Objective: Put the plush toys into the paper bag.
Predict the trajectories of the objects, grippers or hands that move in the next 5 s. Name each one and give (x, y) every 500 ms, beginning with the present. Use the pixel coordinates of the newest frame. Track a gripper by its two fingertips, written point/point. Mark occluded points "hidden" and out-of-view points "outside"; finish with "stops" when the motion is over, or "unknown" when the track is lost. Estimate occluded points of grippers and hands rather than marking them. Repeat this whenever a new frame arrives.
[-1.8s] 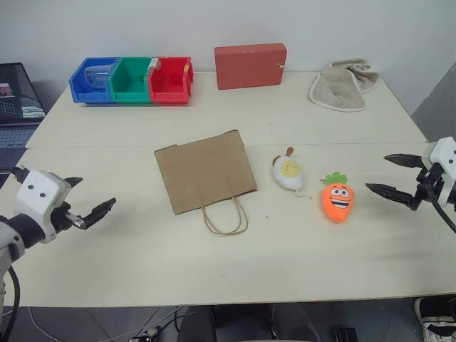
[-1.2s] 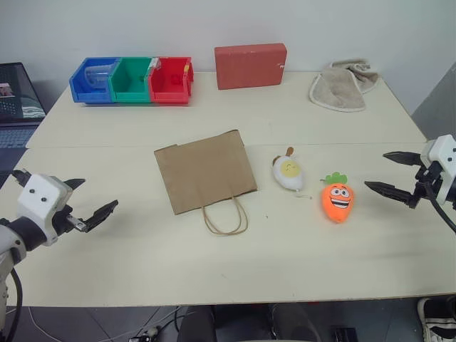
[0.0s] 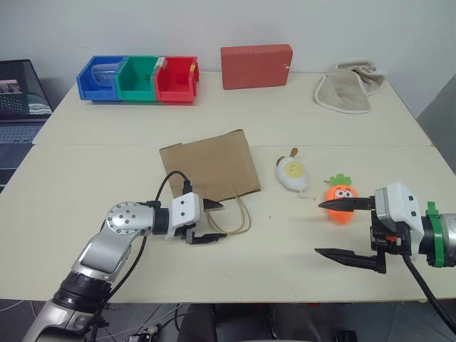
brown paper bag: (207, 172) (209, 172) (212, 165) (214, 159) (213, 151) (212, 144) (214, 146) (217, 149) stops
fried egg plush toy: (289, 172) (289, 172) (289, 172) (289, 172) (289, 172) (289, 172) hidden hidden (289, 172) (285, 169) (269, 169)
left gripper: (223, 206)/(227, 235) (225, 219)/(227, 224) (220, 177)/(222, 180) (224, 159)/(224, 162) (218, 110)/(219, 113) (213, 60)/(214, 65) (220, 87)/(221, 90) (229, 127)/(230, 131) (230, 140)/(231, 143) (228, 138)/(229, 141) (230, 136)/(231, 139)
right gripper: (318, 205)/(314, 249) (309, 197)/(301, 239) (249, 195)/(247, 202) (225, 179)/(223, 182) (225, 178)/(222, 181) (224, 177)/(222, 180) (231, 172)/(226, 181) (243, 164)/(234, 184) (296, 165)/(283, 192) (291, 171)/(287, 181) (277, 170)/(273, 177)

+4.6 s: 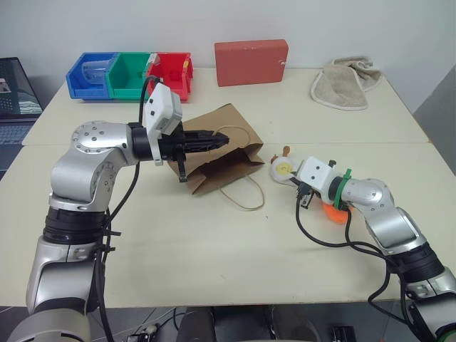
brown paper bag: (215, 150) (218, 151) (220, 152) (222, 153) (224, 153) (225, 152) (223, 152) stops
fried egg plush toy: (284, 169) (264, 169) (238, 168) (217, 167) stops
orange carrot plush toy: (339, 199) (339, 199) (339, 199) (339, 199) (339, 199) (338, 198) (329, 193) (249, 165) (237, 151) (234, 152) (234, 155)
left gripper: (228, 138)/(229, 141) (231, 135)/(232, 138) (234, 132)/(235, 135) (238, 129)/(239, 133) (239, 132)/(239, 135) (238, 133)/(239, 136) (233, 127)/(234, 130) (235, 114)/(236, 118) (234, 115)/(235, 118) (233, 113)/(234, 117) (237, 110)/(237, 114)
right gripper: (290, 172)/(288, 179) (272, 169)/(267, 176) (246, 164)/(239, 172) (232, 155)/(213, 176) (295, 174)/(282, 201) (344, 190)/(336, 218) (336, 192)/(336, 201) (258, 165)/(257, 175) (234, 149)/(235, 158) (248, 147)/(240, 178) (284, 179)/(272, 204)

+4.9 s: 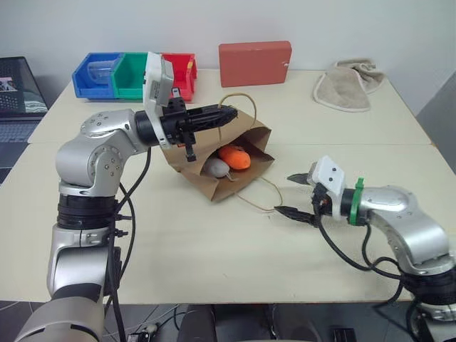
brown paper bag: (219, 152) (222, 151) (231, 151) (243, 151) (254, 150) (254, 150) (258, 150) (259, 151) (261, 152) (276, 157) (284, 180)
orange carrot plush toy: (233, 155) (236, 155) (244, 152) (254, 149) (264, 146) hidden hidden hidden hidden hidden hidden
left gripper: (237, 110)/(237, 114) (237, 110)/(237, 114) (229, 104)/(234, 111) (220, 95)/(229, 108) (210, 86)/(224, 104) (199, 134)/(209, 152) (214, 143)/(227, 165) (226, 146)/(243, 165) (237, 153)/(242, 158) (241, 152)/(244, 155) (248, 172)/(251, 177)
right gripper: (286, 178)/(274, 207) (275, 182)/(266, 190) (288, 163)/(280, 171) (308, 136)/(295, 147) (328, 108)/(311, 123) (324, 132)/(313, 168) (306, 142)/(297, 184) (299, 147)/(291, 189) (296, 147)/(286, 190) (326, 144)/(309, 185) (376, 164)/(356, 205)

